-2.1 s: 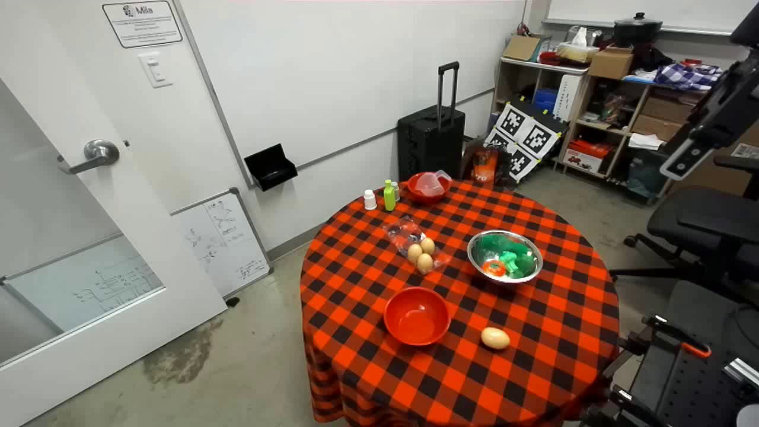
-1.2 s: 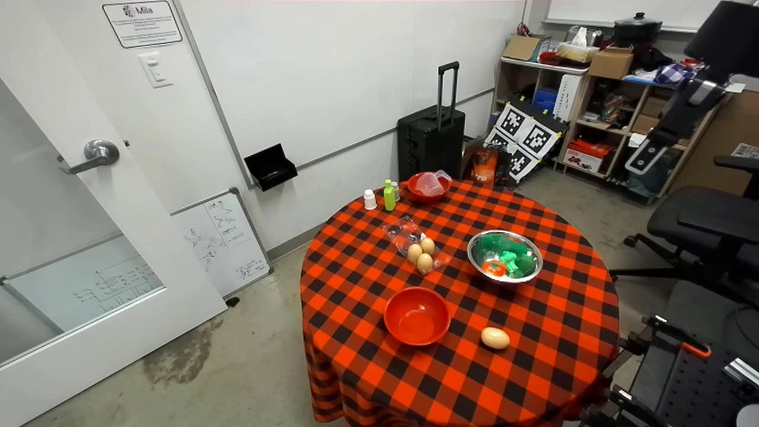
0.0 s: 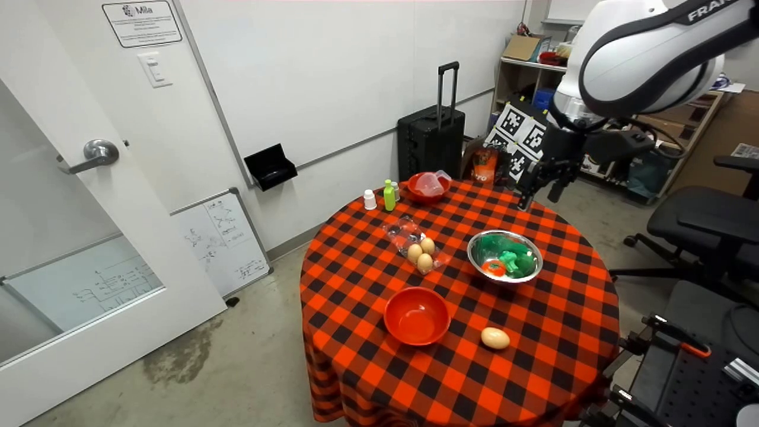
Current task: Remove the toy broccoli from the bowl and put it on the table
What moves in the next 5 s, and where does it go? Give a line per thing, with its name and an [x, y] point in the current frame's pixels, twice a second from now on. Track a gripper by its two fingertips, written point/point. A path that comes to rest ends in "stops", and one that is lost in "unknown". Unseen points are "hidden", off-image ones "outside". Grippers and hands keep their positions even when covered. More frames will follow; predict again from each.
green toy broccoli: [509, 261] [509, 261] [509, 261] [509, 261] [509, 261] [509, 261] [509, 261] [509, 260] [508, 258] [506, 255] [501, 247]
gripper: [552, 199]/[524, 208] [535, 215]/[506, 222] [526, 226]/[496, 230] [525, 236]/[494, 237] [524, 246]/[494, 246] [525, 253]/[494, 253] [525, 258]/[495, 258] [525, 260]/[494, 261] [520, 261]/[494, 262] [512, 261]/[497, 262] [505, 252]/[490, 251]

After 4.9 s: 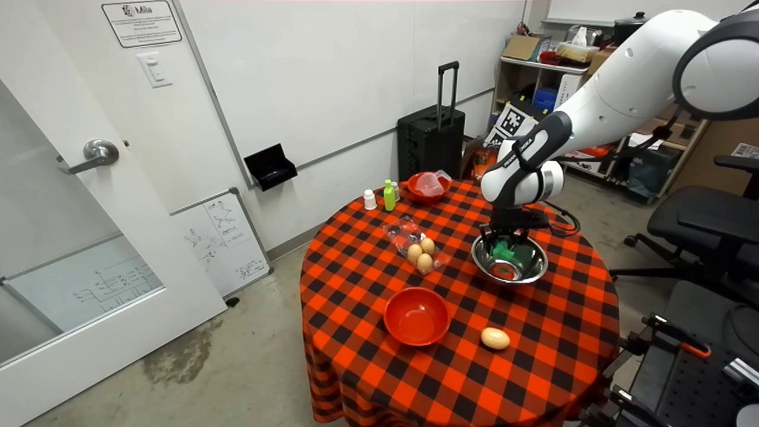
green toy broccoli: [502, 249] [496, 231] [498, 257] [502, 287] [501, 298] [495, 301] [489, 303] [486, 306] stops
gripper: [507, 254]/[492, 254] [500, 234]/[483, 232] [500, 263]/[482, 263] [505, 291]/[487, 293] [504, 304]/[487, 307] [497, 300]/[481, 305] [491, 303]/[477, 308] [493, 306]/[473, 313] [499, 302]/[469, 311] [499, 307]/[465, 309] [496, 287]/[462, 286]

